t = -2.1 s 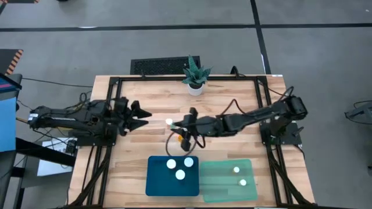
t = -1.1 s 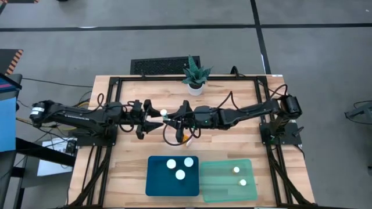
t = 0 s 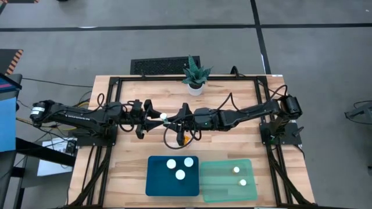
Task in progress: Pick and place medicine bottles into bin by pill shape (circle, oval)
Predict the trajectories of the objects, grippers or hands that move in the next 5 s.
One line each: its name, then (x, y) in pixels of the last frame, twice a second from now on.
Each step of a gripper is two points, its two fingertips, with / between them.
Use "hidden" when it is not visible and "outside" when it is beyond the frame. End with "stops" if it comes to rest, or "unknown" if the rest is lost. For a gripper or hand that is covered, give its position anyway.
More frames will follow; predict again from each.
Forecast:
small green bottle with white cap: (165, 119) (165, 119) (165, 119) (166, 119) (163, 125) (161, 132) (161, 136) (161, 137) (160, 137) hidden hidden
robot's left gripper: (166, 116)/(164, 122) (165, 118)/(164, 122) (165, 118)/(164, 122) (165, 119)/(164, 121) (165, 118)/(164, 121) (166, 120)/(165, 123) (140, 105)/(139, 108) (114, 101)/(113, 104) (118, 103)/(118, 106) stops
robot's right gripper: (163, 124)/(164, 120) (163, 124)/(164, 120) (163, 124)/(164, 120) (164, 125)/(165, 120) (167, 130)/(170, 121) (175, 134)/(177, 125) (195, 112)/(199, 102) (211, 110)/(215, 102) (169, 134)/(171, 124) (157, 142)/(157, 132) (157, 139)/(157, 129)

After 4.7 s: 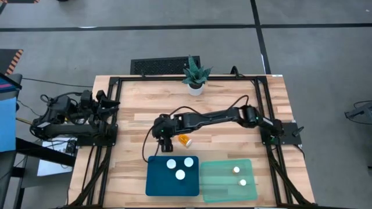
robot's right gripper: (157, 142)/(157, 132) (157, 139)/(157, 130) (156, 139)/(157, 130) (158, 141)/(158, 132) (159, 139)/(159, 134) (157, 136)/(157, 132) (184, 138)/(184, 132) (217, 167)/(219, 161) (221, 177)/(223, 172) (216, 174)/(219, 170) (215, 174)/(218, 169)

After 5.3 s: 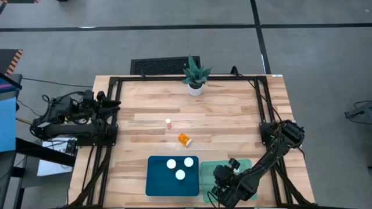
robot's right gripper: (215, 175)/(218, 169) (215, 177)/(220, 169) (213, 179)/(219, 170) (212, 181)/(217, 172) (208, 181)/(212, 170) (195, 145)/(200, 135) (170, 126)/(177, 115) (162, 124)/(167, 113) (163, 122)/(169, 111) (164, 125)/(170, 115) (166, 124)/(170, 116)

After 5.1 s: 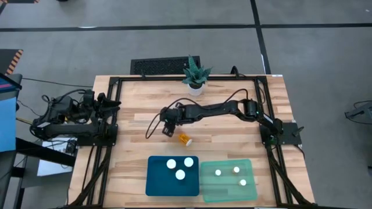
robot's left gripper: (121, 103)/(120, 108) (121, 103)/(120, 108) (121, 103)/(120, 108) (121, 105)/(119, 110) (121, 105)/(119, 110) (121, 105)/(119, 110) (121, 105)/(119, 110) (121, 105)/(119, 110) (121, 105)/(119, 110) (121, 105)/(119, 110) (145, 119)/(144, 126)
robot's right gripper: (166, 124)/(170, 117) (167, 122)/(169, 118) (165, 125)/(167, 121) (192, 161)/(193, 155) (227, 189)/(230, 184) (227, 179)/(230, 175) (223, 177)/(227, 173) (222, 177)/(226, 173) (223, 179)/(227, 173) (222, 180)/(229, 172) (223, 178)/(229, 169)

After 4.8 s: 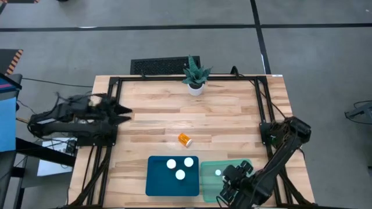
orange pill bottle with white cap: (185, 140) (185, 140) (185, 140) (185, 140) (185, 140) (184, 138) (183, 134) (181, 130) (171, 136) (173, 140) (174, 143)
robot's left gripper: (131, 111)/(130, 117) (161, 126)/(160, 135) (180, 131)/(176, 140) (185, 132)/(179, 142) (185, 133)/(180, 141) (184, 135)/(181, 140) (183, 134)/(181, 140) (179, 127)/(177, 135) (176, 123)/(174, 131) (169, 122)/(166, 133) (171, 131)/(165, 141)
robot's right gripper: (223, 180)/(230, 171) (221, 175)/(227, 165) (222, 176)/(228, 165) (223, 177)/(228, 166) (223, 177)/(229, 166) (223, 176)/(228, 166) (213, 164)/(220, 154) (200, 150)/(205, 137) (188, 139)/(193, 122) (194, 153)/(198, 137) (194, 155)/(198, 138)

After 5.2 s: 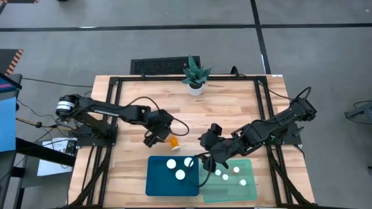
orange pill bottle with white cap: (174, 143) (176, 145) (180, 145) (181, 146) (182, 146) (183, 146) (184, 141) (186, 133) (188, 128) (183, 116) (179, 117)
robot's left gripper: (172, 132)/(165, 141) (177, 137)/(169, 144) (180, 138)/(172, 145) (182, 141)/(175, 149) (183, 142)/(177, 149) (183, 142)/(179, 147) (183, 140)/(180, 145) (183, 126)/(181, 133) (184, 124)/(182, 131) (179, 111)/(177, 120) (175, 113)/(172, 122)
robot's right gripper: (194, 156)/(198, 139) (195, 159)/(199, 142) (197, 162)/(201, 146) (198, 161)/(202, 146) (198, 162)/(202, 146) (198, 162)/(202, 146) (198, 161)/(202, 146) (195, 158)/(199, 143) (191, 151)/(196, 135) (197, 137)/(206, 122) (186, 126)/(194, 109)

